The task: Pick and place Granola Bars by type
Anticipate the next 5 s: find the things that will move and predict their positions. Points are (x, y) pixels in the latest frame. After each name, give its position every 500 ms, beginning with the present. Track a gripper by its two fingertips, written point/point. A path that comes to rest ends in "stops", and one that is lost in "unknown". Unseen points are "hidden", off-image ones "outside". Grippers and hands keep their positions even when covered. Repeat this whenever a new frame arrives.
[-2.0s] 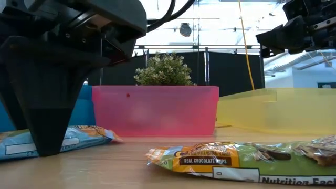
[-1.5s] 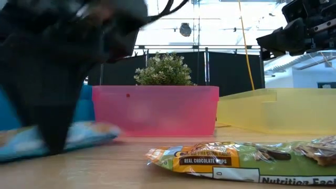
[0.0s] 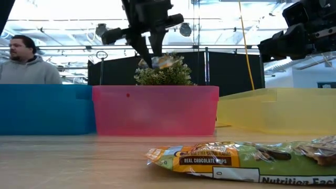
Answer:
blue granola bar: (160, 62) (158, 84) (156, 107) (154, 124) stops
robot's left gripper: (161, 65)/(154, 67) (152, 90)/(144, 92) (149, 92)/(140, 94) (160, 69)/(142, 77) (122, 1)/(121, 1) (110, 9)/(110, 9) (99, 12)/(99, 12) (101, 36)/(100, 34) (88, 43)/(85, 42) (99, 40)/(97, 39) (99, 40)/(97, 39)
robot's right gripper: (258, 44)/(258, 44) (258, 45)/(258, 45) (258, 45)/(258, 45) (258, 45)/(258, 45) (257, 41)/(257, 41) (256, 30)/(256, 30) (243, 33)/(243, 33) outside outside outside/(258, 9) outside/(274, 93)

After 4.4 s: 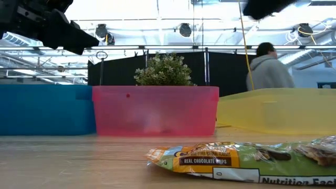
green granola bar: (255, 162) (258, 166) (261, 170) (256, 157) (228, 118) (190, 69) (169, 71) (159, 106) (151, 128) stops
robot's left gripper: (98, 40)/(96, 38) (99, 40)/(97, 39) (99, 40)/(97, 39) (99, 40)/(97, 39) (99, 40)/(97, 38) (99, 40)/(97, 39) (101, 42)/(99, 40) (101, 44)/(99, 42) (101, 47)/(99, 46) (101, 49)/(100, 48) (100, 17)/(100, 16)
robot's right gripper: outside/(236, 6) outside/(271, 83) outside/(279, 175) outside (223, 21)/(214, 27) (186, 30)/(181, 29) (174, 72)/(169, 68) (176, 102)/(171, 99) (176, 108)/(169, 103) (172, 81)/(164, 77) outside

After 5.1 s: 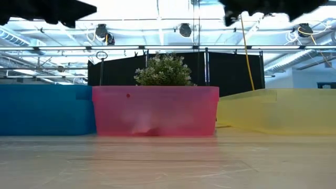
robot's left gripper: (96, 8)/(96, 8) (82, 15)/(82, 15) (73, 23)/(73, 23) (75, 38)/(74, 37) stops
robot's right gripper: outside (255, 12)/(255, 12) (259, 37)/(259, 37) stops

